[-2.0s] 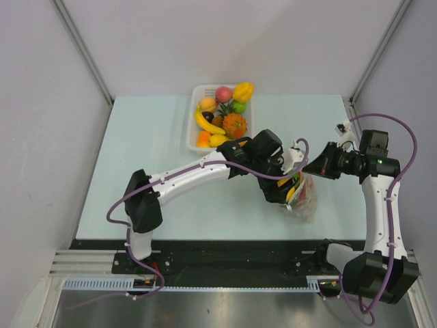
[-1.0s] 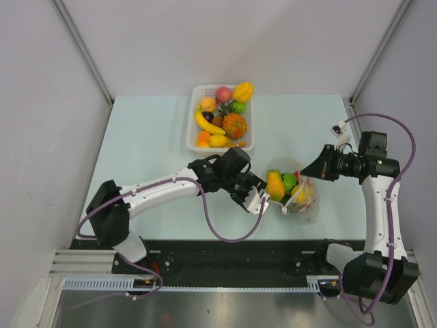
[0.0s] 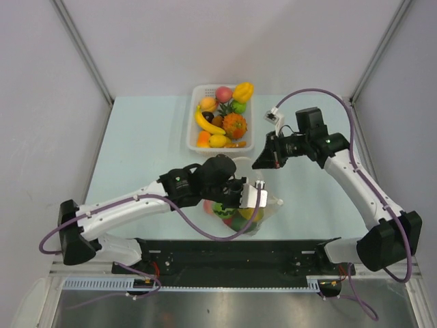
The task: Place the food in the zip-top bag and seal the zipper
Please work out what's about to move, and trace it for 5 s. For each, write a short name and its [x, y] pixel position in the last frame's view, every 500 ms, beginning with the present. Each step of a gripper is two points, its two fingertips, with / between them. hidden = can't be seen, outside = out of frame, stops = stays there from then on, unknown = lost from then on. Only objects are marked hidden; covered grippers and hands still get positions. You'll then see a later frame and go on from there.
clear zip-top bag of toy food: [240, 203] [241, 196] [240, 194] [240, 193] [240, 193] [238, 196] [237, 199] stops
yellow-green toy mango: [250, 212] [249, 205] [243, 207] stops
robot's left gripper: [251, 201]/[251, 201] [240, 201]/[240, 201] [234, 196]/[234, 196] [234, 196]/[234, 196] [234, 195]/[235, 196] [247, 165]/[249, 187] [264, 177]/[263, 192] [264, 184]/[264, 188] [261, 180]/[259, 194] [266, 183]/[264, 197] [266, 186]/[266, 189]
robot's right gripper: [253, 166]/[253, 166] [252, 165]/[260, 153] [275, 198]/[283, 181] [262, 201]/[268, 186] [262, 188]/[262, 188] stops

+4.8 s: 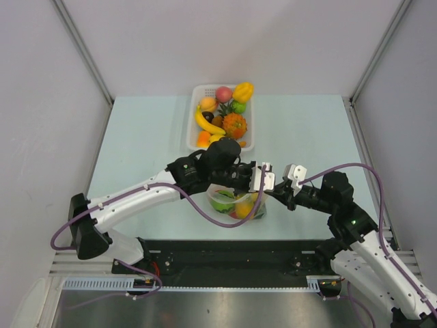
clear zip-top bag of toy food: [236, 200] [238, 201] [240, 200] [242, 199] [245, 196] [245, 197] [246, 198] [240, 201] [217, 199] [162, 159] [147, 131]
yellow-green toy mango: [244, 208] [245, 208] [246, 205] [247, 203] [250, 202] [252, 203] [254, 204] [245, 205] [220, 203] [165, 162] [153, 136]
small green toy watermelon: [223, 202] [223, 200] [224, 198] [225, 197] [229, 198] [231, 200] [232, 203] [223, 203] [198, 198] [145, 156] [130, 118]
robot's left gripper: [267, 185]/[266, 190] [262, 185]/[262, 186] [250, 181]/[250, 183] [232, 174]/[232, 175] [206, 171]/[207, 172] [196, 173]/[196, 177] [222, 159]/[224, 186] [236, 182]/[235, 189] [200, 180]/[200, 180] [144, 135]/[144, 135] [141, 131]/[141, 131]
robot's right gripper: [264, 190]/[264, 190] [266, 190]/[266, 190] [268, 189]/[268, 189] [272, 186]/[272, 186] [277, 187]/[277, 187] [277, 187]/[277, 187] [274, 189]/[274, 189] [275, 189]/[275, 189] [270, 202]/[282, 177] stops

